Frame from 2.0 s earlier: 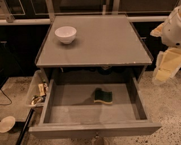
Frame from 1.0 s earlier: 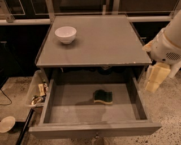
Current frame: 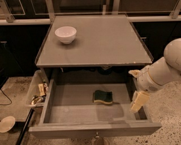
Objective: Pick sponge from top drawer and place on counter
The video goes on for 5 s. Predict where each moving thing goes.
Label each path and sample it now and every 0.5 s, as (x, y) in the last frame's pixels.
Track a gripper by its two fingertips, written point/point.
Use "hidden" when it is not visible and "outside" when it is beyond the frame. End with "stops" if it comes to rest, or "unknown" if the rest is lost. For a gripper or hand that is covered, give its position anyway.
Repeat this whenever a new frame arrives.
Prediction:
robot gripper with yellow fingers: (133, 112)/(129, 72) (130, 113)/(127, 74) (122, 115)/(121, 78) (114, 116)/(115, 81) (107, 118)/(108, 85) (104, 115)/(104, 83) (103, 113)/(104, 82) (105, 111)/(105, 84) (104, 109)/(104, 89) (103, 107)/(104, 92) (104, 106)/(104, 92)

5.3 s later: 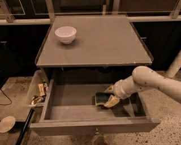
green and yellow sponge: (104, 99) (108, 97) (111, 92) (112, 88) (111, 86) (110, 64) (110, 57) (110, 46) (110, 37) (111, 36) (110, 38)
robot gripper with yellow fingers: (105, 106)/(105, 92) (109, 104)/(108, 89) (112, 100)/(110, 84) (113, 96)/(112, 79) (114, 94)/(111, 76) (113, 73)/(109, 53) (113, 66)/(108, 46) (112, 55)/(109, 37) (111, 46)/(111, 29) (111, 44)/(113, 29) (109, 44)/(112, 31)

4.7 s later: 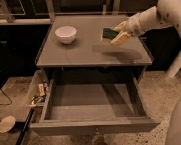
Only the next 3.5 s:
green and yellow sponge: (111, 36) (109, 38) (107, 41) (106, 42) (106, 42) (106, 42) (108, 45) (108, 45)
robot gripper with yellow fingers: (111, 43)/(113, 30) (108, 45)/(111, 32) (106, 47)/(109, 35) (104, 48)/(108, 36) (104, 47)/(108, 36) (104, 48)/(109, 33) (105, 52)/(113, 29) (107, 51)/(115, 26)

